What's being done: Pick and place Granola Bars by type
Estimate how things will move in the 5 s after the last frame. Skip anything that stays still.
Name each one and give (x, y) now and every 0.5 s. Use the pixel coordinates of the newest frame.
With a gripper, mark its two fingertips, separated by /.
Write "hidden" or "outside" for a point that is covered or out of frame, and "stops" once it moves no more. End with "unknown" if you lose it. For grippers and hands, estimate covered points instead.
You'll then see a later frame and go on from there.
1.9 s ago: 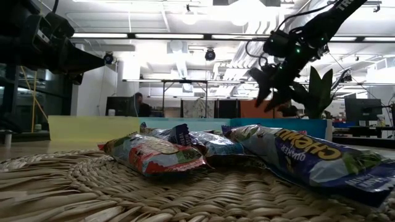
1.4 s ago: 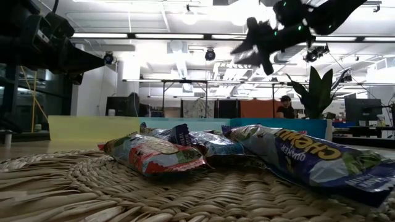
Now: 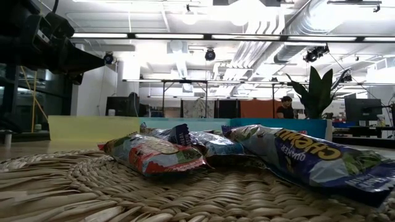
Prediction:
robot's right gripper: outside outside (194, 28)/(203, 38) (225, 71)/(233, 80) (241, 116)/(248, 121) (228, 118)/(234, 121) (222, 117)/(228, 119) (226, 135)/(232, 135) (240, 152)/(246, 151) (242, 156)/(248, 155) (238, 144)/(242, 144)

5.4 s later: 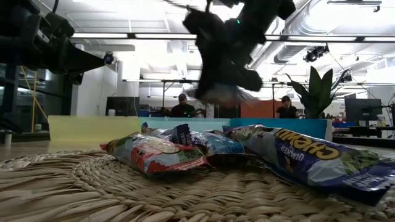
light blue granola bar: (221, 96) (204, 66) (186, 36) (169, 6) (191, 50) (199, 83) (202, 105) (212, 117) (212, 118) hidden hidden
robot's right gripper: (196, 100)/(202, 104) outside outside outside (182, 50)/(185, 54) (194, 72)/(198, 74) (194, 109)/(199, 111) (205, 118)/(211, 119) (205, 118)/(210, 119) (202, 118)/(210, 120) (187, 106)/(196, 109)

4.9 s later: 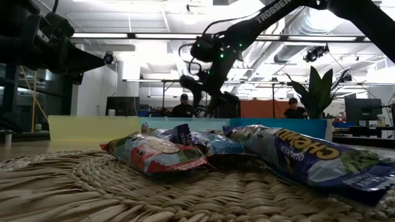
purple granola bar: (309, 158) (309, 158) (309, 158) (309, 158) (309, 158) (309, 158) (309, 158) (311, 159) (314, 158) (306, 159) (297, 161)
robot's right gripper: (193, 113)/(202, 116) (167, 42)/(172, 54) (173, 18)/(179, 36) (195, 41)/(207, 52) (213, 84)/(228, 93) (208, 119)/(226, 124) (209, 131)/(226, 135) (208, 149)/(224, 151) (212, 149)/(218, 150) (189, 99)/(193, 101) (150, 17)/(152, 21)

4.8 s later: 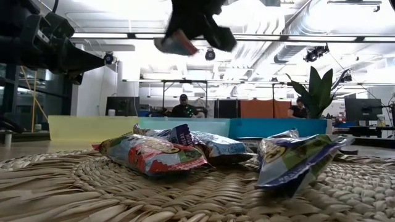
light blue granola bar: (176, 44) (168, 35) (161, 25) (173, 38) (176, 78) hidden hidden hidden hidden hidden hidden
robot's right gripper: (162, 46)/(165, 49) (142, 0)/(144, 4) (159, 19)/(161, 22) (175, 20)/(177, 21) (169, 75)/(171, 76) (187, 116)/(189, 116) (190, 119)/(197, 120) (177, 96)/(183, 98) (167, 50)/(172, 56) (184, 32)/(190, 41) (186, 27)/(195, 51)

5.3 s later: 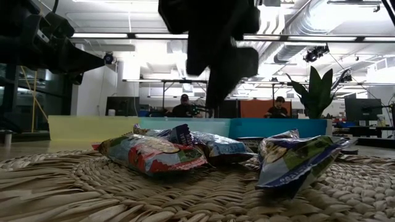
robot's right gripper: (191, 76)/(208, 105) (163, 97)/(202, 120) (163, 103)/(204, 123) (169, 138)/(211, 151) (172, 142)/(213, 153) (172, 141)/(212, 154) (180, 141)/(217, 152) (175, 139)/(213, 150) (175, 139)/(212, 148) (168, 140)/(206, 151) (173, 151)/(209, 159)

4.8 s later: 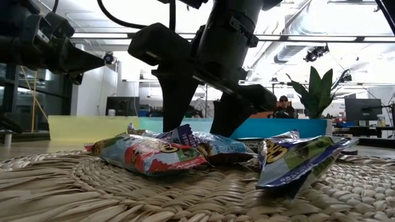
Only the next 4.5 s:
light blue granola bar: (218, 148) (218, 148) (218, 147) (207, 141) (196, 135) (185, 129) (135, 62) hidden (143, 20) (180, 59)
red granola bar: (147, 155) (147, 155) (144, 155) (139, 156) (135, 157) (130, 158) stops
purple granola bar: (172, 141) (172, 141) (169, 142) (166, 143) (163, 145) (159, 146) stops
robot's right gripper: (167, 149)/(206, 158) (180, 154)/(208, 159) (178, 143)/(197, 149) (172, 140)/(187, 145) (168, 137)/(184, 143) (151, 125)/(166, 132) (98, 34)/(112, 48) outside (139, 12)/(145, 18) (176, 52)/(182, 55)

